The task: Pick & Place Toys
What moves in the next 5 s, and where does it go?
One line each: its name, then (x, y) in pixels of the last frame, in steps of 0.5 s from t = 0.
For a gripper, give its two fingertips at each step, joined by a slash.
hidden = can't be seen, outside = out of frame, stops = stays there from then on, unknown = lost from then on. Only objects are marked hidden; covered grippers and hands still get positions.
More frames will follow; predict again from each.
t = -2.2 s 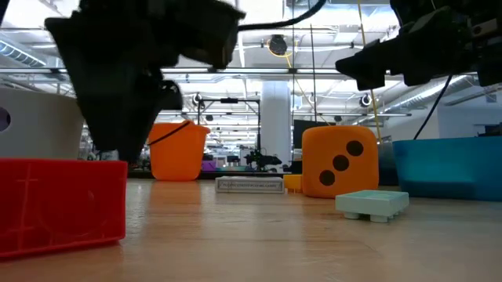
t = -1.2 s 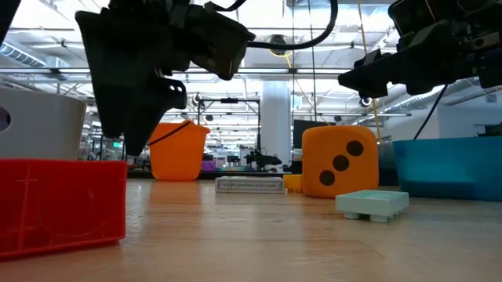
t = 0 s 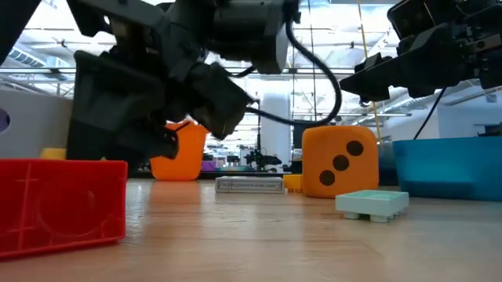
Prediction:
yellow toy block with round stud: (69, 174) hidden hidden hidden hidden hidden hidden hidden hidden (147, 186) (144, 186)
robot's left gripper: (81, 192)/(56, 172) (51, 183)/(44, 176) (40, 170)/(38, 168) (25, 107)/(18, 89) (88, 84)/(83, 72) (35, 108)/(30, 98) outside outside outside (161, 176)/(161, 177) (155, 164)/(148, 164)
robot's right gripper: (363, 78)/(341, 86) (363, 78)/(341, 87) (363, 78)/(341, 87) (363, 79)/(341, 88) (360, 69)/(339, 78) (358, 60)/(337, 68) (354, 63)/(334, 70) (354, 68)/(334, 75) stops

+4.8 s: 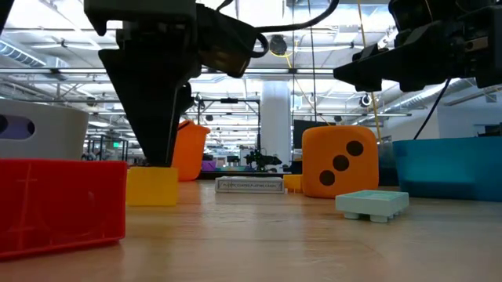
yellow toy block with round stud: (146, 186) (140, 186) (140, 186) (141, 186) (145, 183) (198, 141) (277, 81) (300, 63) (304, 61) (311, 52) (310, 54)
robot's left gripper: (156, 176)/(148, 177) (163, 148)/(158, 148) (156, 156)/(145, 163) (153, 175)/(139, 182) (147, 191)/(136, 196) (204, 145)/(203, 145) (297, 79)/(300, 68) (308, 66)/(309, 51) (306, 68)/(307, 54) (317, 56)/(318, 40) (317, 57)/(317, 41)
robot's right gripper: (354, 69)/(334, 75) (355, 72)/(335, 78) (356, 75)/(336, 81) (356, 75)/(336, 81) (356, 75)/(335, 80) (361, 56)/(337, 60) (353, 50)/(329, 51) (333, 63)/(314, 53) (330, 38)/(314, 30) (330, 46)/(314, 34) (329, 52)/(310, 40)

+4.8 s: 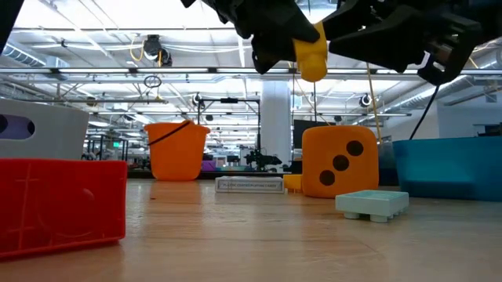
yellow toy block with round stud: (311, 52) (308, 56) (300, 55) (299, 61) (301, 68) (318, 81) (334, 114) (337, 132) hidden hidden hidden
robot's left gripper: (317, 57)/(317, 40) (315, 60)/(316, 43) (316, 59)/(316, 41) (322, 54)/(322, 29) (309, 29)/(308, 6) outside (342, 15)/outside (348, 3)/outside (348, 3)/outside outside outside
robot's right gripper: (329, 50)/(311, 37) (328, 54)/(313, 45) (322, 56)/(319, 53) (316, 52)/(316, 52) (314, 70)/(314, 70) (325, 85)/(325, 85) (335, 111)/(335, 111) (335, 135)/(335, 135) (334, 139)/(335, 137) (324, 108)/(327, 104) (327, 58)/(325, 58)

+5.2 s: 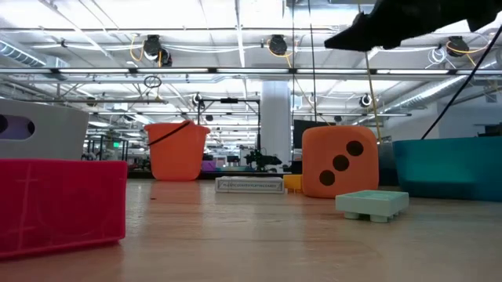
large orange foam die: (340, 161) (340, 161) (332, 161) (314, 160) (296, 160) (296, 160) (296, 160) (271, 160) (241, 159) (235, 159) (235, 159)
robot's left gripper: outside (309, 42)/(312, 24) (305, 56)/(309, 43) (304, 58)/(308, 45) (295, 73)/(296, 62) (279, 65)/(274, 51) (284, 55)/(284, 36) (266, 65)/(263, 48) (254, 76)/(255, 57) (243, 75)/(245, 55) (262, 76)/(266, 55)
robot's right gripper: (332, 42)/(326, 45) (346, 85)/(337, 89) (358, 129)/(352, 129) (350, 150)/(343, 149) (331, 125)/(319, 126) (349, 124)/(338, 123) (405, 154)/(382, 155) (311, 161)/(299, 159) (293, 126)/(286, 123) (321, 148)/(312, 144) (329, 152)/(319, 148)

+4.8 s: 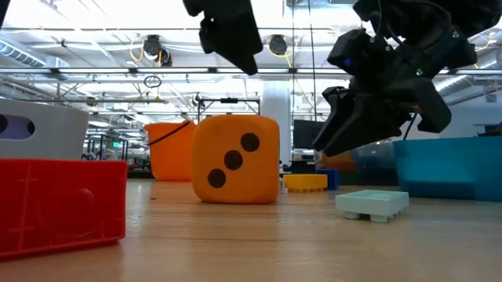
robot's left gripper: (257, 73)/(260, 53) (261, 86)/(264, 69) (257, 71)/(262, 39) (256, 81)/(264, 30) (257, 86)/(263, 40) (255, 118)/(257, 89) (251, 126)/(251, 108) (245, 137)/(244, 123) (238, 142)/(240, 128) (243, 141)/(245, 135) (242, 139)/(245, 145)
robot's right gripper: (326, 153)/(317, 149) (338, 151)/(325, 146) (339, 151)/(325, 145) (344, 158)/(329, 151) (339, 152)/(326, 146) (338, 155)/(325, 148) (337, 156)/(325, 149) (337, 156)/(325, 150) (337, 157)/(325, 150) stops

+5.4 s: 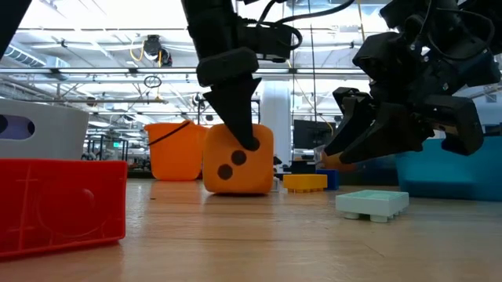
large orange foam die: (238, 159) (240, 157) (242, 155) (239, 153) (223, 140) (187, 96) (151, 25) (64, 52) (19, 85) (17, 109) (20, 123)
robot's left gripper: (236, 144)/(237, 155) (235, 149)/(236, 154) (243, 139)/(244, 142) (240, 133)/(240, 134) (231, 116)/(232, 116) (187, 74)/(188, 72) (149, 8)/outside (68, 35)/(71, 30) (21, 66)/(23, 61) (25, 89)/(26, 86) (26, 106)/(26, 103)

